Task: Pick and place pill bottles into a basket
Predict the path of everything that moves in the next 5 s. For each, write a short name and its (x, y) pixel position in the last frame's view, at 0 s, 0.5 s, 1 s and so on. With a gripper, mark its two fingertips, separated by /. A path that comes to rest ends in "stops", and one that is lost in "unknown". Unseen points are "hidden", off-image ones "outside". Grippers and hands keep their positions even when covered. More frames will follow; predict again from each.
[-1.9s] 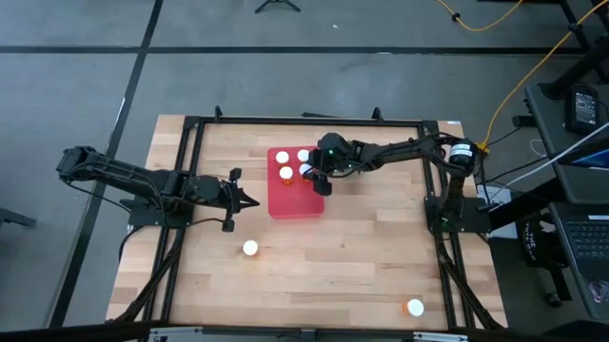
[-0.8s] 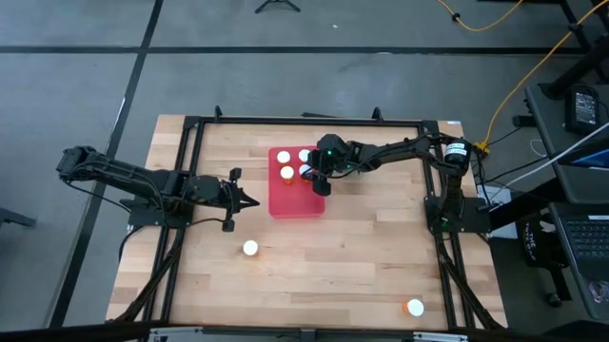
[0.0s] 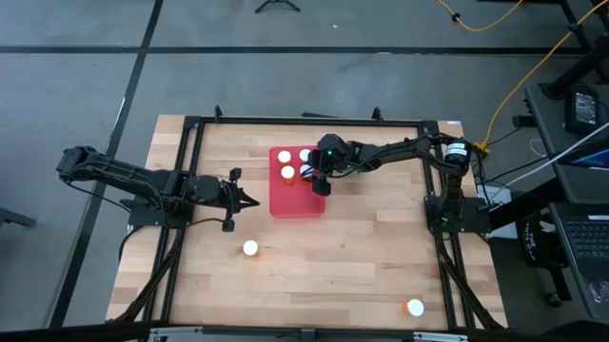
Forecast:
robot's left gripper: (260, 204)/(259, 204) (260, 204)/(259, 204) (260, 204)/(259, 204) (260, 204)/(259, 205) (259, 206)/(259, 207) (260, 202)/(259, 209) (262, 202)/(259, 219) (260, 207)/(257, 225) (252, 230)/(250, 248) (247, 244)/(247, 261) (247, 244)/(247, 261)
robot's right gripper: (304, 180)/(305, 165) (304, 178)/(305, 164) (302, 174)/(303, 158) (318, 169)/(319, 155) (336, 186)/(336, 184) (342, 188)/(342, 187) (341, 187)/(341, 187) (341, 188)/(341, 187) (341, 188)/(341, 187) (341, 188)/(341, 187) (341, 193)/(341, 192)

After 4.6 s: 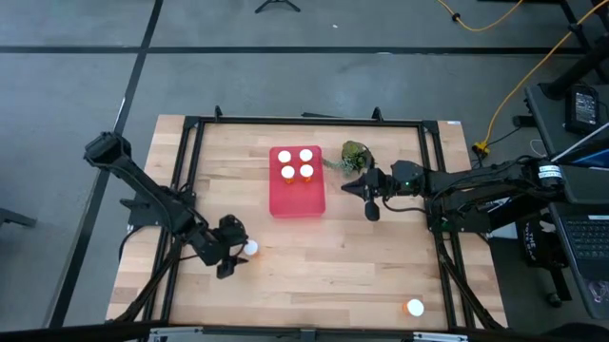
orange pill bottle with white cap: (251, 249) (262, 246) (265, 245) (264, 250) stops
robot's left gripper: (247, 244)/(248, 261) (248, 244)/(248, 261) (251, 236)/(252, 254) (255, 230)/(253, 248) (254, 234)/(251, 253) (256, 238)/(253, 255) stops

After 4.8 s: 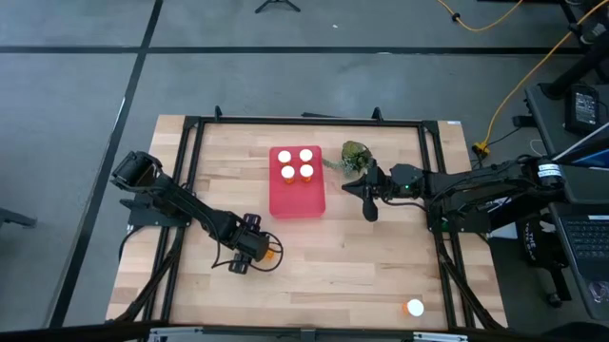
orange pill bottle with white cap: (264, 252) (263, 252) (262, 252) (261, 248) (263, 233) (270, 219) (283, 209) (294, 205) (303, 204) stops
robot's left gripper: (257, 240)/(253, 256) (259, 242)/(254, 257) (257, 242)/(253, 255) (252, 238)/(249, 251) (257, 224)/(254, 238) (266, 205)/(260, 216) (283, 192)/(276, 199) (300, 192)/(290, 193) (309, 196)/(299, 194) stops
robot's right gripper: (342, 189)/(342, 187) (342, 190)/(342, 189) (342, 190)/(342, 189) (342, 190)/(342, 189) (341, 189)/(341, 188) (340, 193)/(340, 192) (340, 192)/(340, 191) (340, 198)/(340, 195) (333, 206)/(331, 194) (318, 208)/(315, 193) (310, 211)/(307, 197)

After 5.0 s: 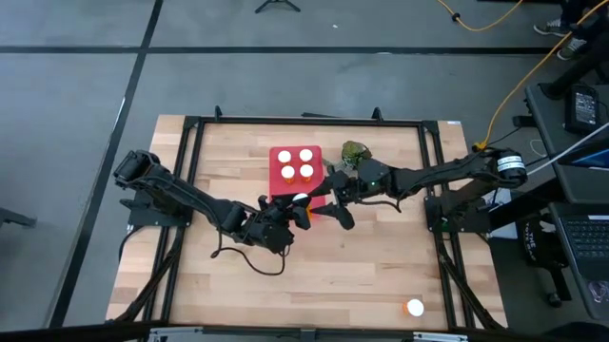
robot's left gripper: (310, 198)/(300, 195) (310, 199)/(300, 196) (309, 198)/(299, 195) (309, 199)/(299, 196) (309, 200)/(299, 197) (309, 200)/(299, 197) (309, 200)/(299, 197) (309, 200)/(298, 198) (309, 204)/(298, 202) (306, 202)/(295, 201) (290, 195)/(284, 199)
robot's right gripper: (310, 211)/(307, 197) (309, 211)/(306, 196) (301, 213)/(297, 199) (302, 217)/(297, 203) stops

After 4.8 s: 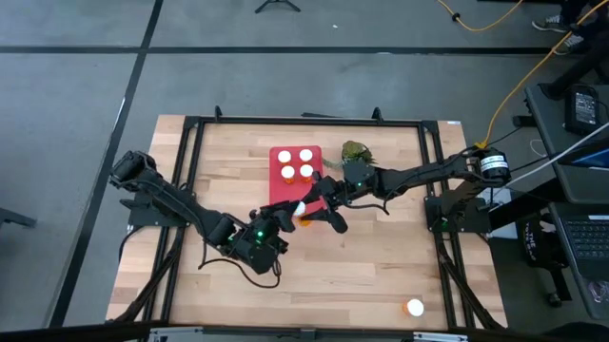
orange pill bottle with white cap: (301, 214) (300, 208) (299, 202) (296, 191) (292, 188) (286, 187) stops
robot's left gripper: (300, 202)/(290, 202) (271, 185)/(271, 200) (259, 184)/(261, 200) (258, 191)/(259, 204) (257, 189)/(258, 202) (251, 181)/(252, 193) stops
robot's right gripper: (301, 219)/(297, 207) (300, 215)/(296, 202) (299, 211)/(295, 198) (296, 199)/(294, 185) (290, 193)/(289, 179) (286, 194)/(285, 181) (278, 194)/(278, 183) stops

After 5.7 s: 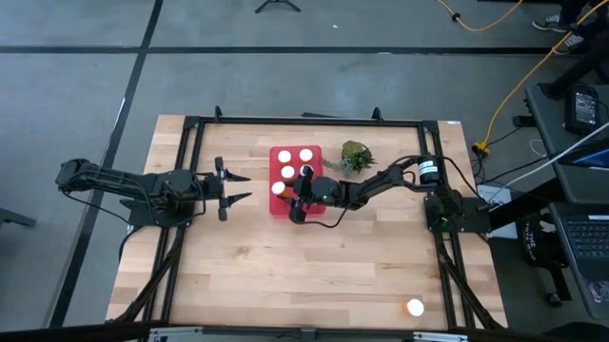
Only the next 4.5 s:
robot's left gripper: (251, 181)/(252, 193) (251, 181)/(252, 193) (251, 181)/(252, 193) (251, 181)/(252, 193) (251, 181)/(252, 193) (251, 180)/(252, 193) (252, 189)/(251, 202) (252, 206)/(251, 212) (248, 225)/(248, 225) (248, 224)/(248, 224)
robot's right gripper: (279, 196)/(282, 185) (278, 197)/(282, 186) (276, 199)/(279, 188) (275, 202)/(278, 187) (275, 202)/(279, 185) (275, 192)/(278, 174) (315, 199)/(316, 189) (339, 226)/(339, 226) (357, 251)/(357, 251) (382, 277)/(382, 277)

